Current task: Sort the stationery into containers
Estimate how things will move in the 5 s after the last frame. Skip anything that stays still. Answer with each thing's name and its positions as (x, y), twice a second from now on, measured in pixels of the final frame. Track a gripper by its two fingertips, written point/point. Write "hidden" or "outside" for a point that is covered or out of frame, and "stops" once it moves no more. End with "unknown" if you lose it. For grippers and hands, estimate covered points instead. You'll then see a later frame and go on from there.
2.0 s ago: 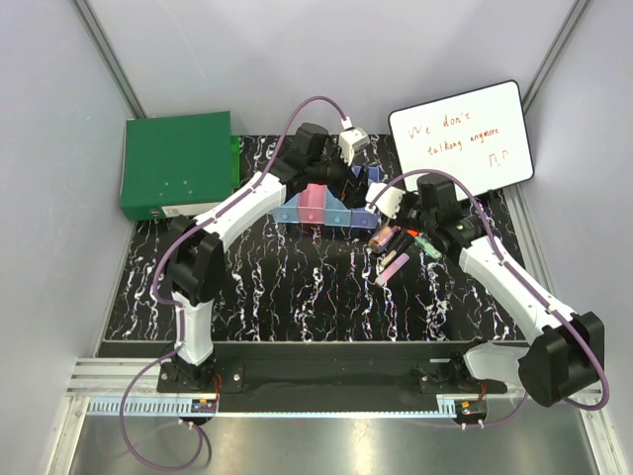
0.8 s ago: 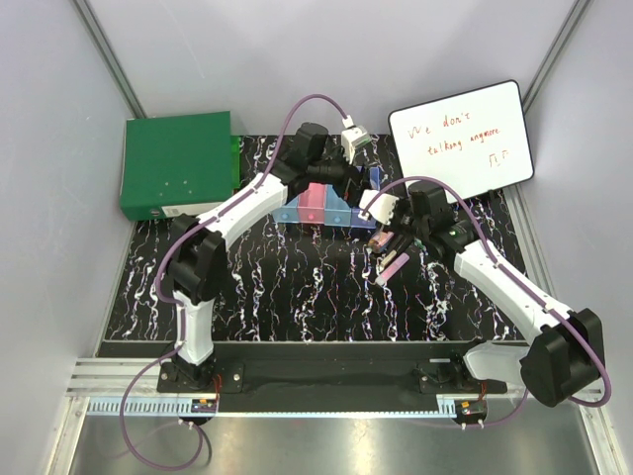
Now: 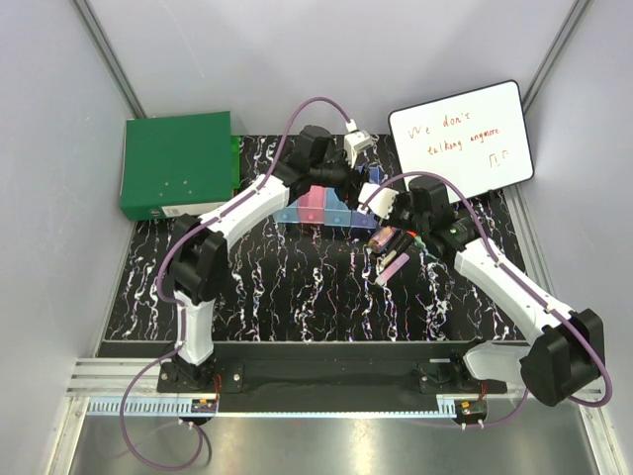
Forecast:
small blue and clear bottle: hidden hidden hidden hidden hidden hidden (352, 186) (352, 194) (351, 205) (355, 202) (359, 199)
robot's left gripper: (371, 191)/(381, 205) (384, 190)/(389, 202) (383, 196)/(386, 205) (384, 198)/(386, 203) (384, 197)/(386, 203) (350, 202)/(354, 207) (346, 185)/(349, 191) (338, 204)/(338, 213) (344, 204)/(345, 214) (348, 198)/(349, 208) (354, 196)/(354, 206)
robot's right gripper: (393, 209)/(397, 199) (393, 209)/(397, 199) (393, 207)/(398, 197) (393, 207)/(398, 197) (386, 216)/(402, 186) (379, 213)/(405, 194) (356, 233)/(369, 215) (360, 213)/(371, 193) stops

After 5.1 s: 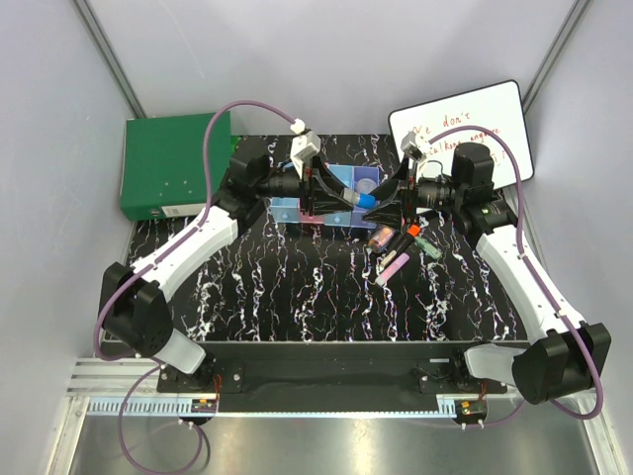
robot's left gripper: (354, 196)/(354, 206) (359, 201)/(359, 210) (360, 198)/(360, 208) (355, 195)/(357, 224) (307, 188)/(318, 216) (273, 199)/(290, 228) (260, 209)/(280, 237) (254, 209)/(275, 237) (248, 210)/(270, 236) stops
robot's right gripper: (362, 216)/(367, 196) (362, 213)/(367, 196) (363, 209)/(365, 201) (365, 202)/(367, 193) (388, 192)/(392, 182) (391, 183)/(391, 172) (376, 184)/(371, 175) (375, 198)/(370, 190) (375, 201)/(369, 195) (369, 202)/(363, 195) (368, 198)/(362, 192)

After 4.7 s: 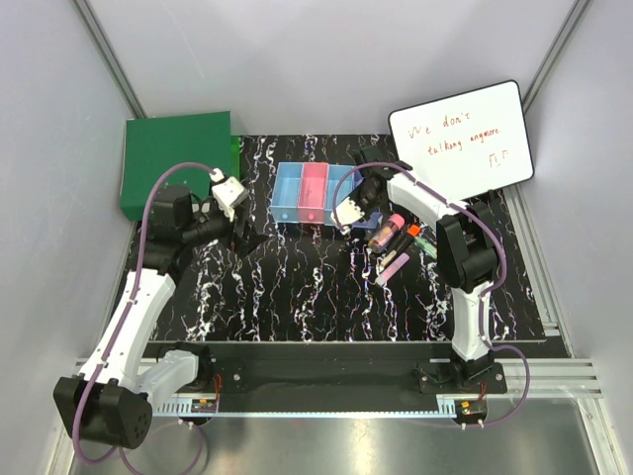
robot's left gripper: (246, 209)/(268, 234) (245, 208)/(267, 233) (244, 207)/(266, 232) (243, 206)/(266, 231) (244, 205)/(266, 230) (246, 206)/(268, 230) (240, 216)/(262, 241) (220, 216)/(244, 243) (219, 221)/(242, 249) (222, 216)/(244, 244) (223, 206)/(245, 235)
robot's right gripper: (369, 201)/(363, 194) (368, 198)/(362, 192) (368, 204)/(362, 197) (368, 204)/(361, 198) (366, 204)/(357, 196) (366, 191)/(358, 182) (386, 188)/(386, 175) (399, 218)/(405, 208) (433, 251)/(437, 243) (431, 254)/(435, 245) (431, 251)/(432, 249)

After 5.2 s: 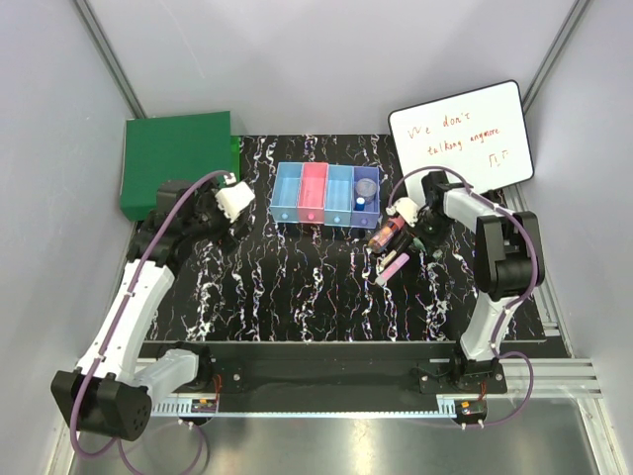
robot's left gripper: (223, 203)/(246, 232) (236, 204)/(257, 231) (287, 196)/(302, 217) (333, 188)/(347, 208) (341, 181)/(353, 197) (352, 188)/(354, 191) (347, 187)/(348, 190) (301, 181)/(303, 184) (282, 178)/(284, 181) (285, 178)/(286, 181) (282, 172)/(284, 186)
robot's right gripper: (432, 250)/(432, 249) (440, 237)/(441, 236) (411, 211)/(411, 210) (371, 193)/(371, 191) (361, 195)/(361, 194) (363, 191)/(363, 189) (359, 209)/(365, 173) (378, 198)/(392, 163) (379, 201)/(392, 167) stops

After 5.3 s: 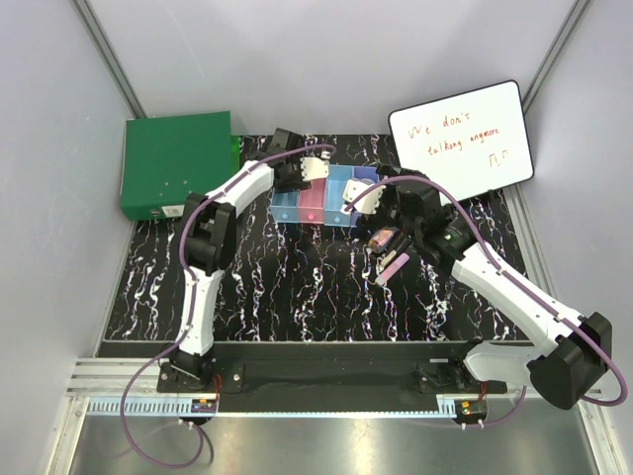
small blue and clear bottle: hidden hidden hidden (360, 204) (360, 204) (362, 208) (360, 217) (358, 221) stops
blue, pink and purple organizer bins: (324, 195) (324, 195) (324, 195) (324, 195) (324, 195) (325, 197) (323, 205) (321, 210) stops
robot's left gripper: (281, 163)/(285, 185) (279, 169)/(283, 192) (288, 170)/(292, 195) (303, 200)/(300, 221) (306, 206)/(303, 220) (306, 215)/(306, 215) (304, 225)/(304, 225) (303, 233)/(303, 233) (303, 234)/(303, 244) (300, 220)/(302, 236) (285, 209)/(289, 227)
robot's right gripper: (379, 203)/(393, 169) (379, 203)/(393, 169) (380, 203)/(394, 168) (395, 198)/(412, 165) (397, 197)/(415, 164) (396, 197)/(413, 165) (397, 196)/(416, 163) (398, 195)/(417, 162) (398, 198)/(417, 164) (392, 237)/(404, 204) (400, 271)/(403, 238)

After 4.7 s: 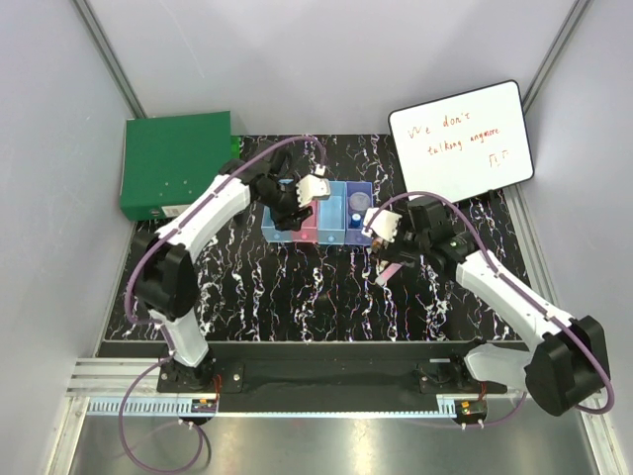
robot's left gripper: (297, 213)/(300, 229) (279, 212)/(284, 230) (273, 217)/(279, 235) (269, 215)/(275, 233) (262, 211)/(269, 229) stops
robot's right gripper: (397, 249)/(407, 216) (399, 276)/(397, 245) (397, 276)/(392, 247) (396, 281)/(387, 253) (396, 279)/(386, 254) (394, 277)/(385, 258) (395, 278)/(385, 260) (402, 296)/(390, 276) (408, 301)/(396, 281) (418, 304)/(409, 287) (419, 290)/(416, 286)

